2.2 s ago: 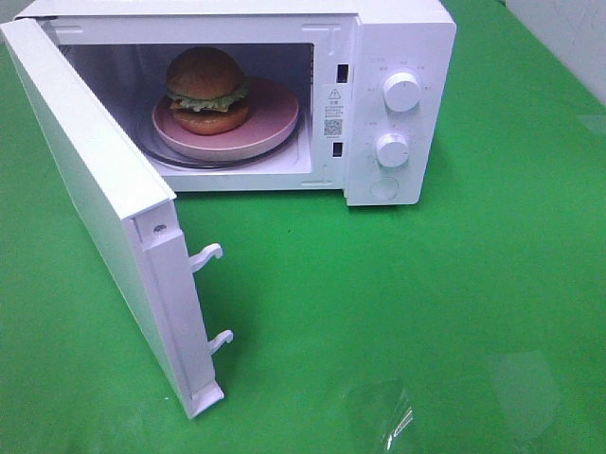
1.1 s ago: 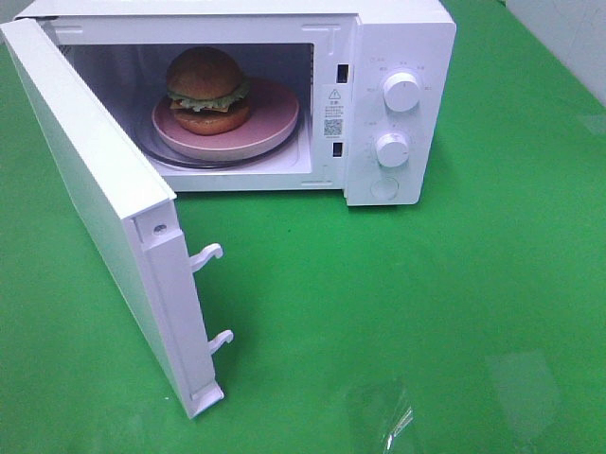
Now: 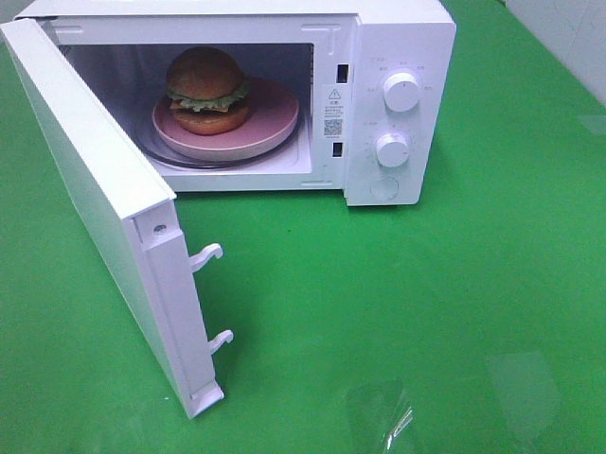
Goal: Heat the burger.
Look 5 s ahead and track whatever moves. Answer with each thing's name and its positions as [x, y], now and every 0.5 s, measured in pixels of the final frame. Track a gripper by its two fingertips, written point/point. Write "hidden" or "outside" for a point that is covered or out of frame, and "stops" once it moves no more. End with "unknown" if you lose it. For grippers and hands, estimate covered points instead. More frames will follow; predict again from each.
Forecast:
white microwave door: [110, 206] [110, 206] [110, 206] [110, 206] [110, 206] [110, 206] [110, 206] [110, 206] [156, 168] [187, 138] [192, 123]
left gripper: outside outside outside outside outside outside outside [9, 216]/[4, 199] [103, 196]/[84, 169] [189, 166]/[157, 134] [247, 132]/[208, 102]

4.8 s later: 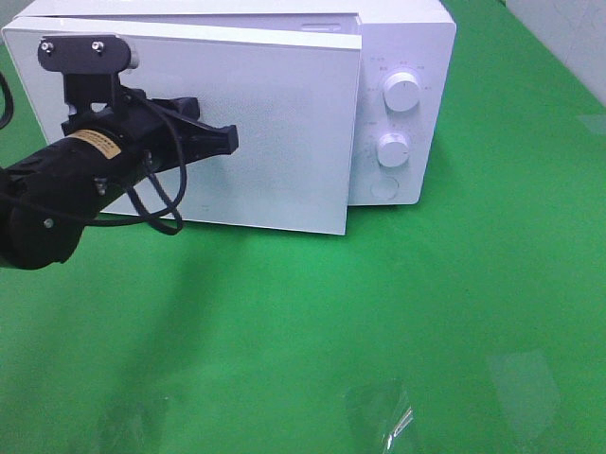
white microwave door: [191, 126] [194, 118] stops
left gripper: [233, 139]/[194, 108] [269, 122]/[228, 93] [298, 119]/[259, 89] [293, 155]/[261, 119] [266, 216]/[246, 171] [244, 265]/[233, 212] outside outside outside outside outside

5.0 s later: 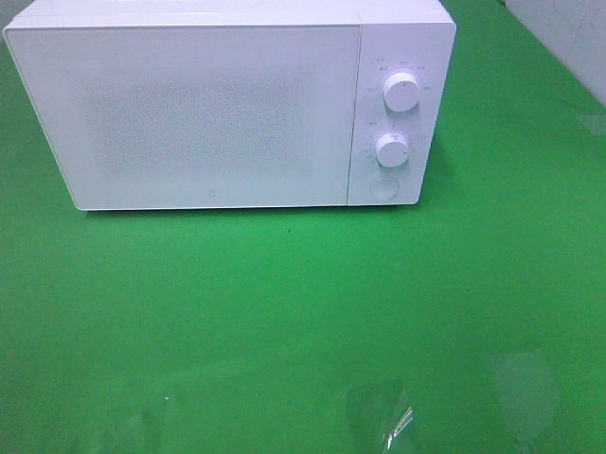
right gripper: outside outside outside outside outside outside outside [578, 89]/[600, 105] [503, 105]/[572, 117] [447, 150]/[525, 159] [412, 189]/[494, 195]

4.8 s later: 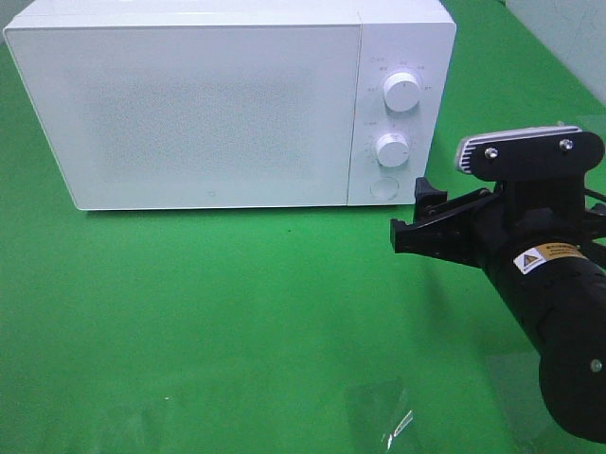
right gripper: [420, 184]/[502, 192] [400, 195]/[482, 201] [385, 174]/[459, 178] [371, 154]/[438, 157] [363, 148]/[425, 150] [361, 155]/[421, 158] [361, 153]/[420, 155] [367, 149]/[415, 155] [375, 145]/[410, 156] [385, 139]/[400, 163] [392, 135]/[392, 166]

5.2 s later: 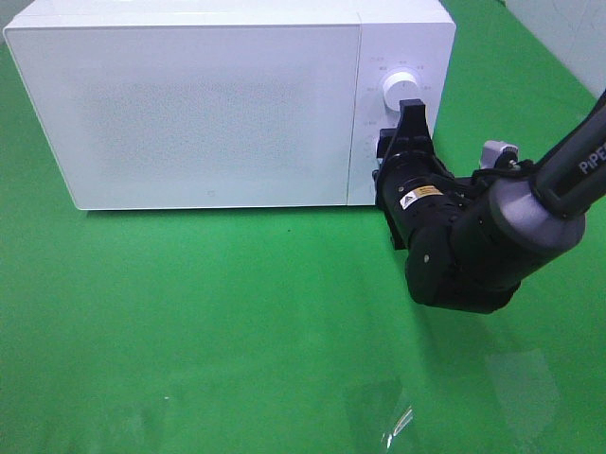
right gripper: [394, 135]/[390, 166] [393, 135]/[391, 166] [393, 134]/[394, 167] [394, 130]/[400, 169] [395, 135]/[410, 166] [403, 170]/[434, 142] [473, 225]/[507, 175] outside outside outside outside

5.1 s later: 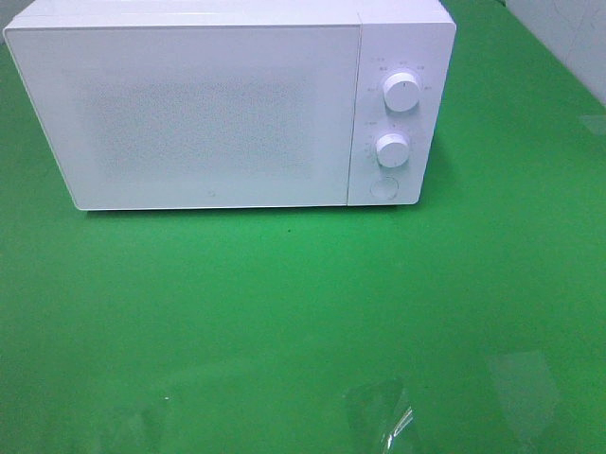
right gripper: outside outside outside outside [575, 98]/[601, 113] [524, 117]/[573, 130] [475, 154]/[549, 161] [403, 179]/[478, 187] [375, 177]/[450, 184] [386, 149]/[422, 192] [431, 146]/[411, 207]

